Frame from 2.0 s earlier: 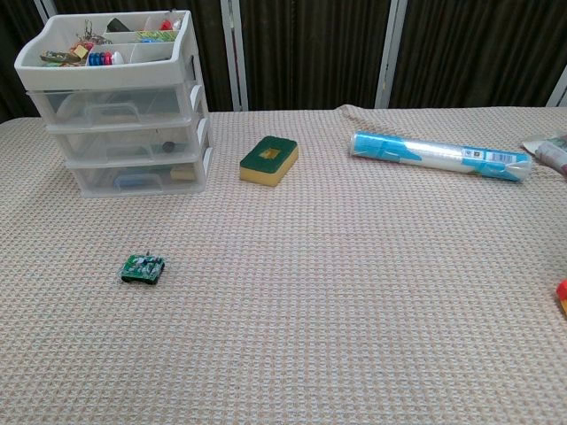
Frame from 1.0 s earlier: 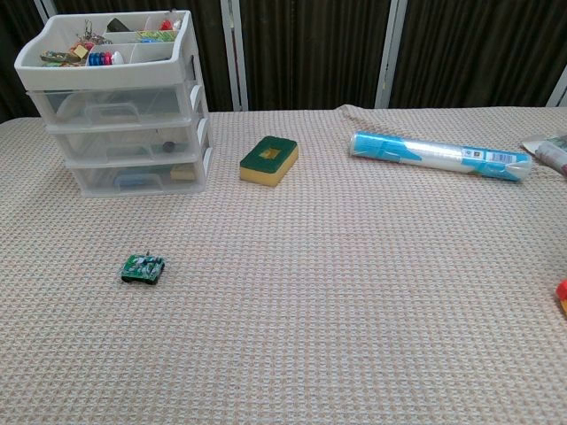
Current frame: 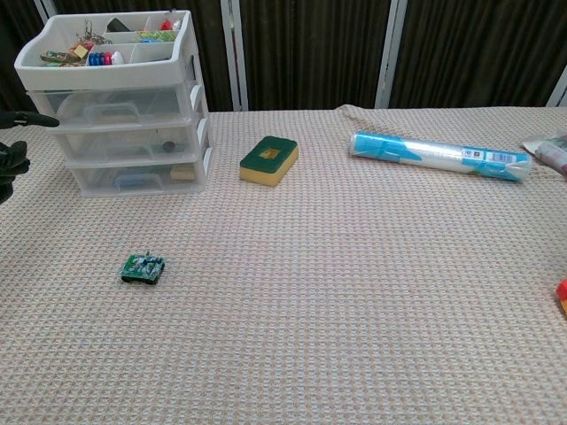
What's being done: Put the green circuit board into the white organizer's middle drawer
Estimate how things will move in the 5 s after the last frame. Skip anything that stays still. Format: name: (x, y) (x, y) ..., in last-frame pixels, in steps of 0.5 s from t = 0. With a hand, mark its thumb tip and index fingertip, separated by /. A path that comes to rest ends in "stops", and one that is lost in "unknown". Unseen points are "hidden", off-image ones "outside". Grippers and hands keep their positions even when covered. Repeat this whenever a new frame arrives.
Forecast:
five-fingered robot hand: (2, 198)/(58, 123) (53, 189)/(99, 122) (81, 188)/(120, 122) (97, 187)/(129, 122) (109, 185)/(141, 123) (109, 185)/(144, 125) (96, 187)/(141, 124) (74, 199)/(131, 137) (1, 153)/(82, 83) (3, 122)/(62, 84) (9, 131)/(62, 115)

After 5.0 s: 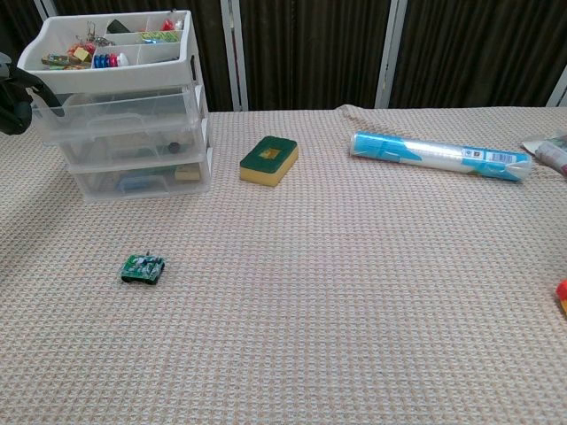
clear plastic drawer: (119, 110) (119, 117) (117, 123) (119, 129) (119, 136) stops
five-fingered robot hand: (9, 131)/(62, 115) (13, 130)/(66, 124) (9, 134)/(61, 131) (8, 139)/(64, 137) (4, 148)/(62, 145) (1, 147)/(68, 117) (9, 197)/(66, 126) (52, 261)/(115, 187) (88, 271)/(131, 221) (110, 276)/(147, 235) (120, 284)/(156, 244)

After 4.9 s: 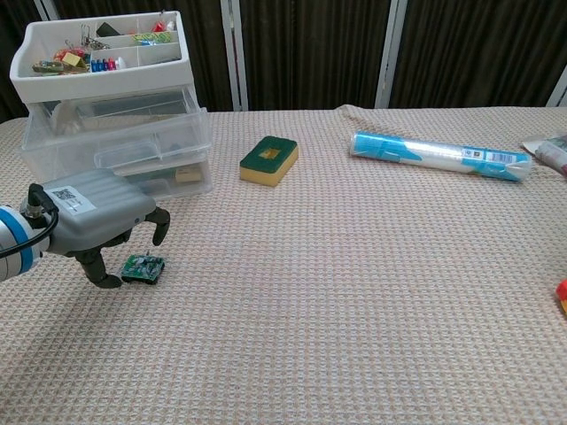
green circuit board: (143, 269) (143, 269) (145, 270) (157, 234) (169, 133) (138, 89) (102, 102) (87, 127) (87, 151) stops
five-fingered robot hand: (120, 283)/(156, 243) (121, 286)/(156, 248) (132, 278)/(154, 259) (144, 243)/(166, 222) (155, 146)/(179, 117) (124, 100)/(146, 75) (91, 112)/(112, 88) (76, 133)/(92, 100) (74, 132)/(97, 89) (48, 156)/(126, 125) (37, 218)/(130, 194)

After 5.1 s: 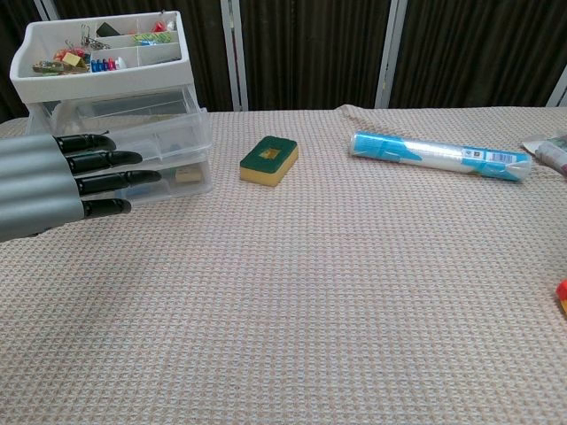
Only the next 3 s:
green circuit board: (87, 151) (86, 148) (84, 129) (86, 117) stops
clear plastic drawer: (119, 137) (117, 135) (115, 121) (115, 109) stops
five-fingered robot hand: (35, 232)/(129, 209) (37, 227)/(125, 205) (27, 207)/(111, 183) (14, 191)/(92, 168) (4, 178)/(78, 154) (2, 171)/(76, 144) outside

